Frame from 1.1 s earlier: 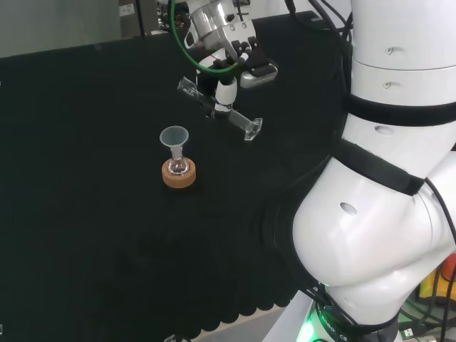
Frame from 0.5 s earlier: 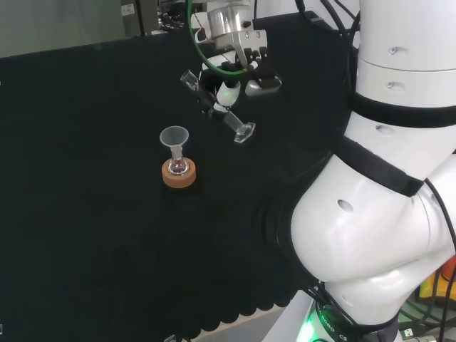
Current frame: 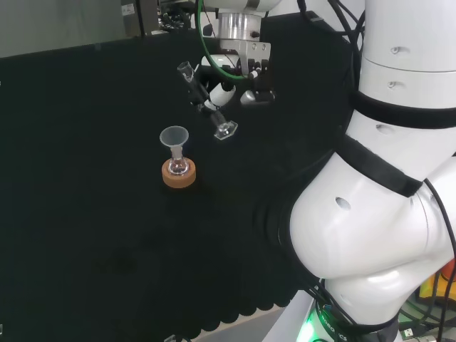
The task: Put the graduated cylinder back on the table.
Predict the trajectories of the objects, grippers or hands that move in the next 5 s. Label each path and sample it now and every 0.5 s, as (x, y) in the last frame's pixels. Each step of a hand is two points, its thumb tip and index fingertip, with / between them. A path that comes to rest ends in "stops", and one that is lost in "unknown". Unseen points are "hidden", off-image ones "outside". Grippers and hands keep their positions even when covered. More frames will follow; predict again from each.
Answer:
clear glass graduated cylinder: (206, 100) (196, 103) (191, 106) (187, 110) (189, 111) (191, 111) (191, 112) (193, 111) stops
five-fingered robot hand: (202, 110)/(192, 95) (193, 113)/(183, 98) (188, 117)/(179, 101) (182, 120)/(175, 105) (184, 120)/(177, 104) (186, 121)/(179, 105) (186, 123)/(179, 106) (187, 122)/(179, 104) (186, 118)/(177, 101) (184, 117)/(176, 98) (186, 111)/(181, 87)

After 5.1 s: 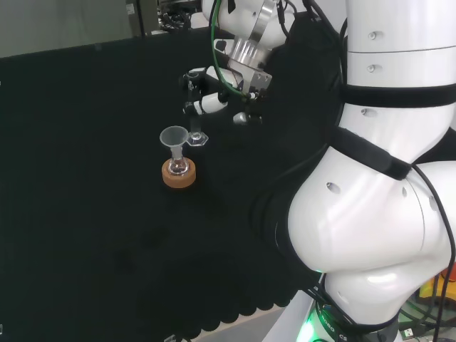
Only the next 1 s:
five-fingered robot hand: (187, 110)/(182, 84) (199, 95)/(196, 67) (211, 81)/(210, 50)

